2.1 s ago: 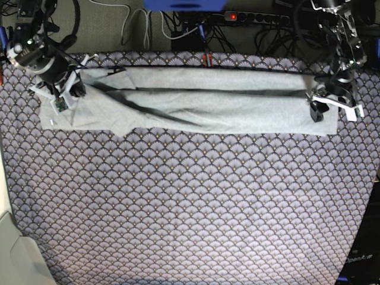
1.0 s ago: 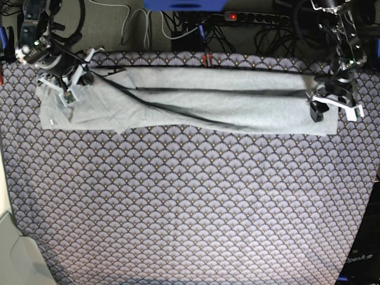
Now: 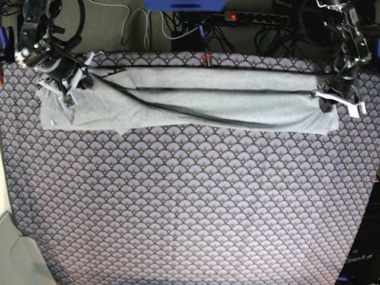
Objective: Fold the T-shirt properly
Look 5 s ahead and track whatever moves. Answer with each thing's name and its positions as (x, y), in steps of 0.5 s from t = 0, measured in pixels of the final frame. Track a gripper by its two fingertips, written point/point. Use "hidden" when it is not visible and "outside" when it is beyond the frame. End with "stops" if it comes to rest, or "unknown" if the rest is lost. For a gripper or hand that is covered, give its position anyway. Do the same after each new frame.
grey T-shirt with black lettering: (188, 99) (175, 100) (159, 101) (151, 101) (145, 101) (142, 101) stops
robot's left gripper: (320, 102)/(318, 103) (289, 104)/(287, 104) (244, 119)/(241, 119) (199, 119)/(196, 119) (169, 114)/(166, 113) (154, 112)/(152, 110) (153, 112)/(137, 105) (203, 132)/(164, 124) (230, 118)/(194, 115) (230, 122)/(194, 119) (230, 124)/(194, 121)
robot's right gripper: (91, 85)/(89, 85) (93, 84)/(91, 85) (93, 84)/(91, 84) (93, 85)/(91, 86) (92, 88)/(90, 89) (92, 88)/(90, 89) (92, 88)/(90, 89) (83, 90)/(81, 91) (69, 104)/(64, 106) (60, 104)/(44, 110) (39, 111)/(24, 113)

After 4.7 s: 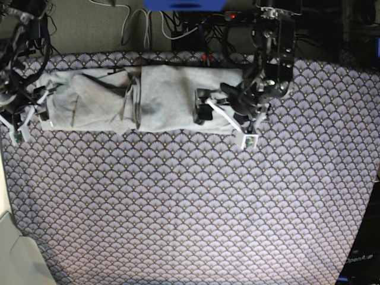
grey T-shirt with black lettering: (141, 100) (141, 100) (141, 100) (141, 100) (141, 100) (141, 100) (141, 100) (141, 100) (149, 100) (162, 100) (171, 102)
robot's left gripper: (230, 122)/(194, 119) (231, 130)/(194, 126) (237, 126)/(200, 122) (237, 126)/(200, 122) (237, 126)/(200, 121) (237, 126)/(200, 122) (237, 127)/(200, 123) (239, 126)/(202, 123) (270, 122)/(235, 125) (291, 110)/(258, 117) (302, 106)/(269, 112)
robot's right gripper: (48, 117)/(32, 122) (38, 107)/(23, 109) (47, 105)/(33, 105) (51, 102)/(37, 103) (50, 108)/(36, 107) (50, 107)/(37, 106) (50, 103)/(46, 102) (42, 106)/(40, 107) (54, 102)/(52, 102) (101, 102)/(99, 102) (137, 113)/(135, 114)

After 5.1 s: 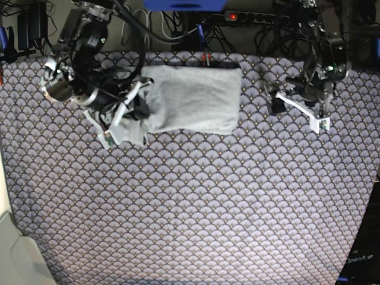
grey T-shirt with black lettering: (172, 102) (182, 104) (185, 103) (188, 103) stops
robot's left gripper: (302, 106)/(269, 112) (311, 111)/(277, 115) (369, 103)/(339, 117) (368, 102)/(338, 115) (366, 99)/(336, 112) (320, 76)/(288, 83) (288, 81)/(255, 83) (268, 82)/(235, 79) (259, 71)/(252, 69) (228, 56)/(225, 55) (222, 73)/(219, 72)
robot's right gripper: (146, 114)/(144, 115) (197, 112)/(195, 114) (228, 107)/(226, 108) (236, 110)/(234, 111) (240, 109)/(230, 117) (179, 134)/(167, 145) (81, 123)/(80, 123) (79, 110)/(77, 110) (79, 103)/(78, 104) stops

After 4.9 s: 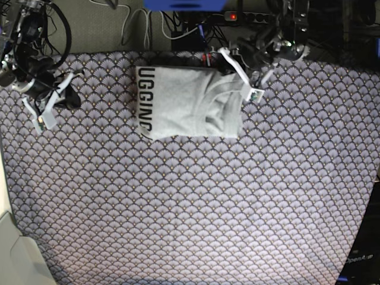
grey T-shirt with black lettering: (189, 103) (186, 109) (173, 126) (169, 136) (169, 141) (171, 140) stops
robot's left gripper: (222, 68)/(219, 67) (218, 93)/(215, 93) (206, 132)/(203, 133) (194, 164)/(191, 165) (195, 172)/(192, 173) (203, 193)/(201, 194) (314, 132)/(311, 134) (322, 113)/(319, 115) (323, 112)/(320, 114) (323, 108)/(321, 110) (357, 99)/(355, 101)
robot's right gripper: (79, 105)/(77, 106) (75, 115)/(74, 116) (98, 128)/(97, 128) (129, 114)/(127, 115) (138, 101)/(137, 101) (119, 100)/(118, 100) (112, 129)/(111, 130) (173, 116)/(172, 117) (177, 113)/(176, 113) (172, 152)/(171, 153) (172, 150)/(171, 150)

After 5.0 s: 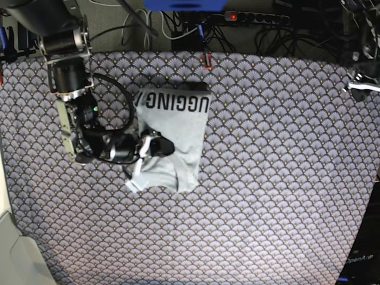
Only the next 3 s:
robot's left gripper: (357, 99)/(355, 101) (361, 98)/(358, 98) (348, 60)/(345, 60) outside outside (269, 14)/(268, 14) unknown
robot's right gripper: (172, 150)/(171, 150) (178, 131)/(177, 132) (176, 48)/(176, 49) outside outside (119, 17)/(118, 18) unknown

